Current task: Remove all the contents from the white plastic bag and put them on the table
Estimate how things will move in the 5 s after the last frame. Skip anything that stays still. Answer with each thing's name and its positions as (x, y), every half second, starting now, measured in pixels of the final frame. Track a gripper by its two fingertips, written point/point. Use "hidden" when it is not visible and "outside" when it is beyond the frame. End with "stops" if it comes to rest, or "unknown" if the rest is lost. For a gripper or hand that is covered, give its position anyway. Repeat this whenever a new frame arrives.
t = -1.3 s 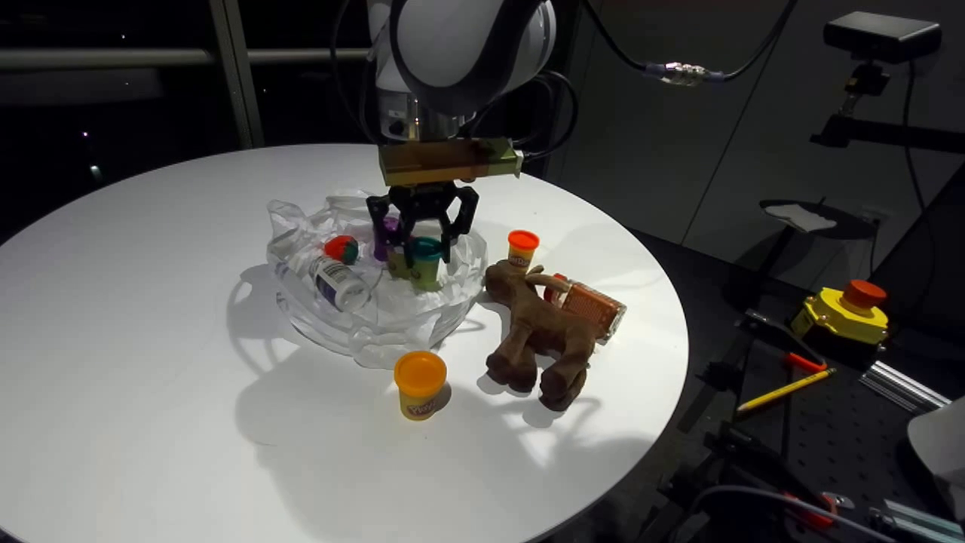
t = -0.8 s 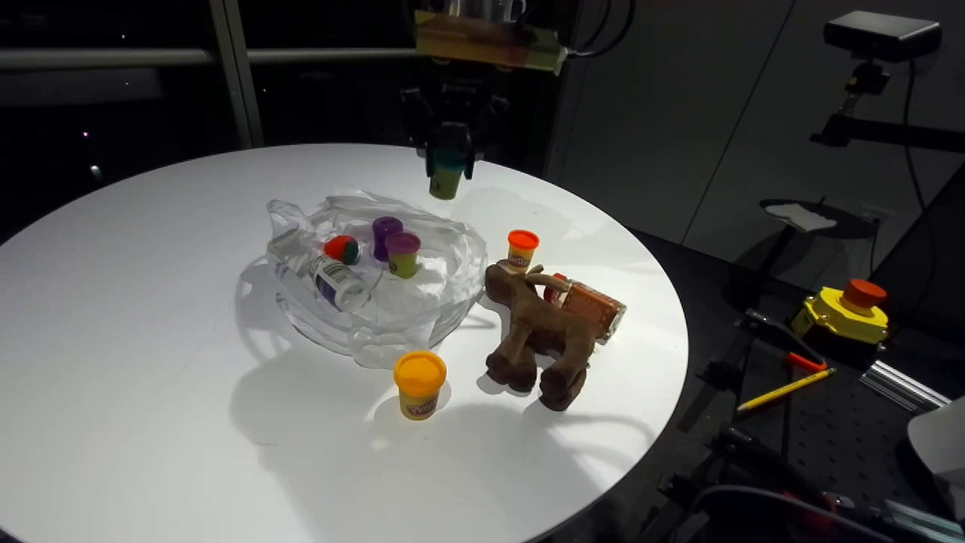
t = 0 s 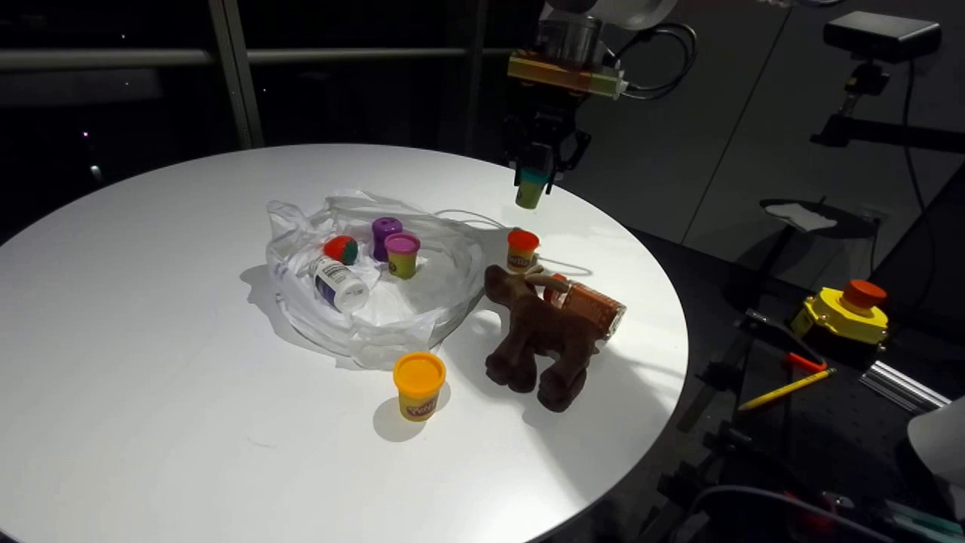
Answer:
teal-lidded Play-Doh tub: (531, 187) (541, 207) (550, 227) (559, 246) stops
magenta-lidded Play-Doh tub: (403, 255) (403, 255) (403, 255) (403, 255) (403, 255) (403, 255) (403, 255) (403, 255) (402, 254) (402, 249) (422, 259)
gripper: (547, 193)/(519, 187) (562, 237)/(534, 230) (572, 254)/(543, 248) (593, 195)/(539, 186) (513, 147)/(442, 137) (439, 188)/(370, 184) (429, 223)/(367, 226) (434, 235)/(375, 240) (424, 248)/(387, 252) (420, 237)/(385, 240) (443, 244)/(397, 250)

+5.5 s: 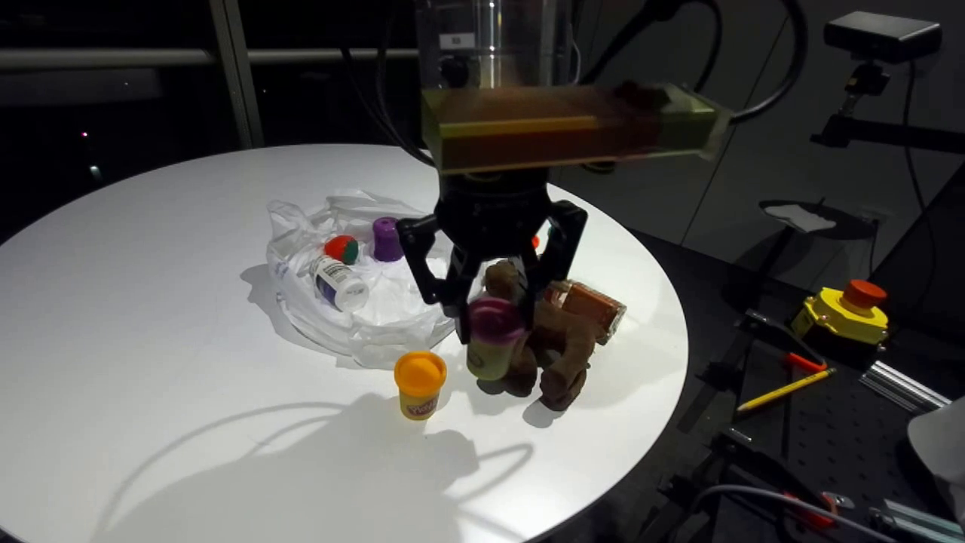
magenta-lidded Play-Doh tub: (493, 338) (487, 347) (480, 357) (469, 362) stops
gripper: (520, 324)/(466, 335) (531, 363)/(480, 371) (511, 346)/(466, 350) (489, 356)/(445, 361) (496, 317)/(417, 320) (480, 239)/(400, 242) (438, 276)/(363, 295) (381, 277)/(307, 299) (369, 244)/(298, 261) (377, 223)/(309, 236) (390, 226)/(326, 239)

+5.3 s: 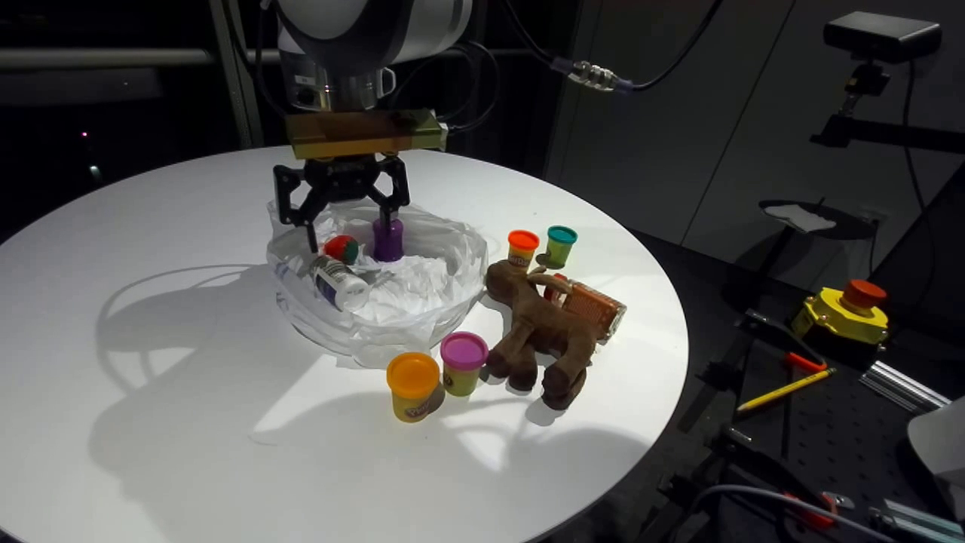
small white bottle: (339, 284) (342, 284) (343, 284) (346, 285) (348, 284) (346, 279) (348, 209) (413, 186) (465, 193) (491, 190) (475, 181)
gripper: (384, 234)/(318, 247) (387, 255)/(321, 271) (389, 256)/(325, 271) (388, 267)/(324, 285) (377, 283)/(332, 298) (368, 284)/(334, 295) (364, 218)/(327, 222) (431, 197)/(397, 195) (491, 214)/(460, 207) (506, 207)/(476, 197) (484, 197)/(456, 187)

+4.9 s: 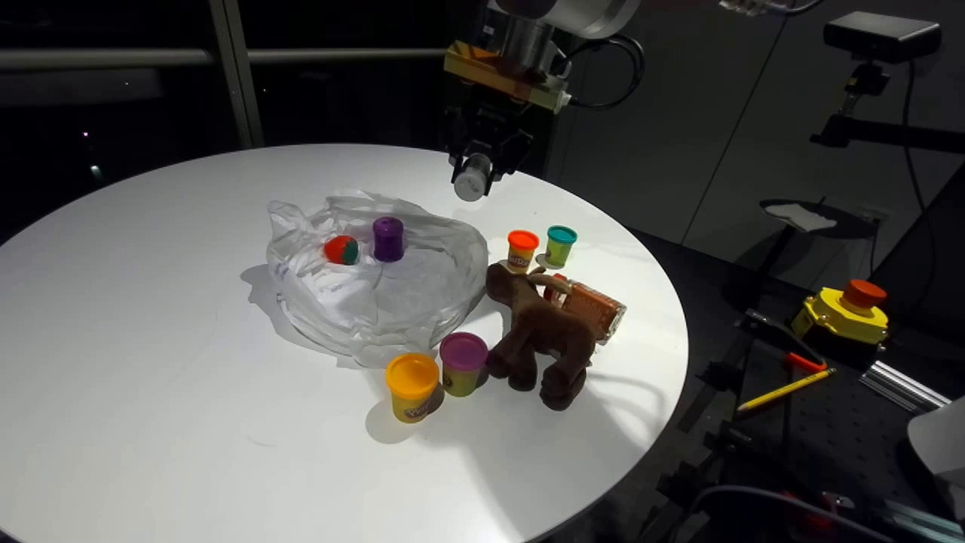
small white bottle: (472, 176) (483, 195) (481, 222) (480, 232) stops
purple tub: (388, 240) (388, 240) (388, 240) (388, 240) (388, 240) (388, 240) (388, 240) (388, 240) (389, 240) (385, 221) (409, 197)
gripper: (485, 193)/(457, 183) (495, 210)/(469, 202) (497, 230)/(468, 224) (502, 210)/(454, 198) (452, 145)/(390, 124) (433, 203)/(368, 191) (431, 240)/(371, 236) (423, 230)/(366, 226) (412, 232)/(371, 230) (404, 229)/(374, 228) (411, 169)/(378, 163)

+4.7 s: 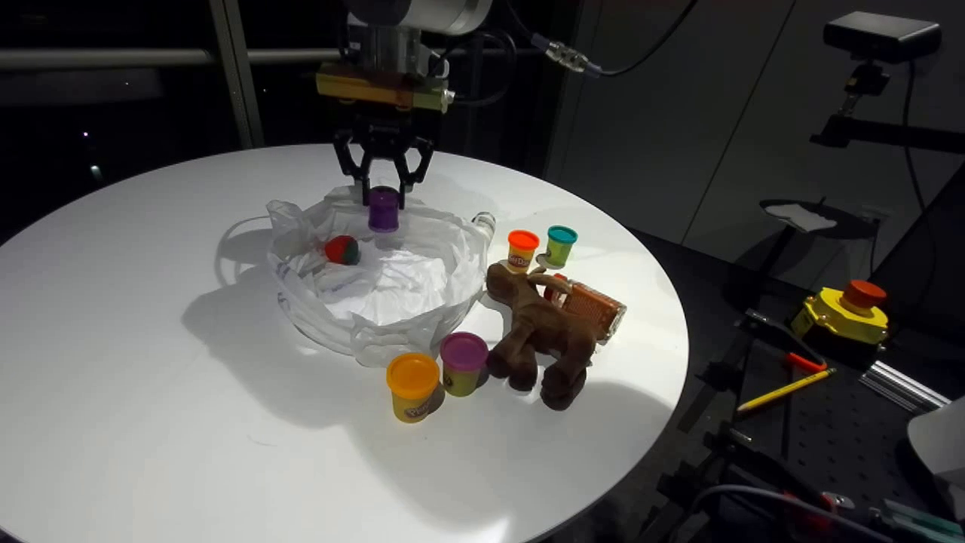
purple tub: (383, 210) (432, 186) (482, 165) (534, 157) (541, 165) (526, 190) (522, 207) (519, 215) (516, 224) stops
gripper: (402, 205)/(371, 202) (426, 158)/(394, 150) (504, 171)/(479, 157) (582, 164)/(558, 149) (556, 164)/(530, 151) (543, 194)/(518, 185) (533, 218)/(510, 209) (533, 224)/(507, 214) (534, 166)/(486, 149) (476, 155)/(405, 144) (436, 219)/(371, 216)

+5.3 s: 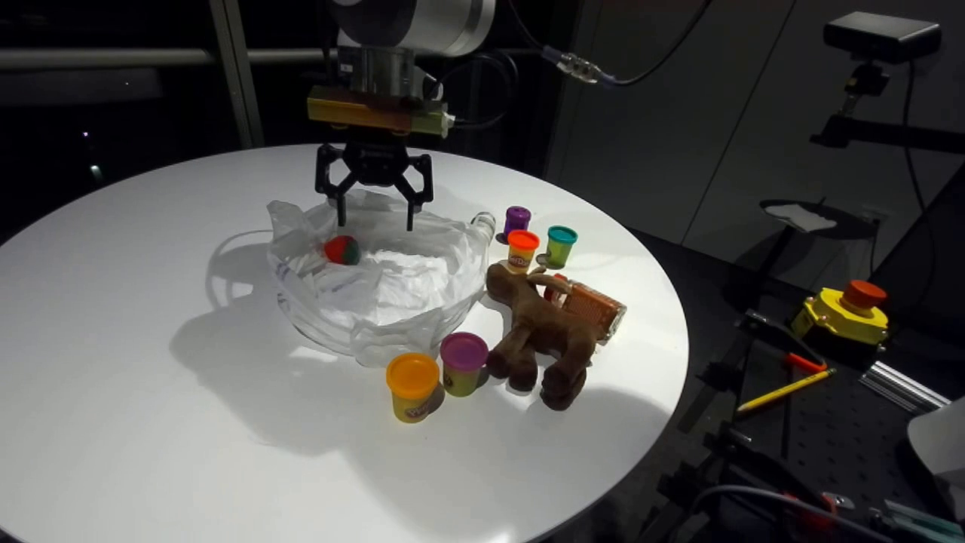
toy strawberry: (341, 250) (341, 250) (341, 250) (345, 248) (335, 232) (344, 229) (353, 226) (380, 230) (478, 266) (570, 302) (566, 328)
gripper: (408, 228)/(346, 224) (383, 240)/(321, 238) (380, 245)/(322, 244) (365, 249)/(333, 248) (355, 232)/(322, 231) (341, 188)/(301, 185) (352, 192)/(309, 185) (398, 236)/(358, 226) (505, 277)/(465, 269) (595, 303)/(551, 295) (594, 327)/(543, 320)

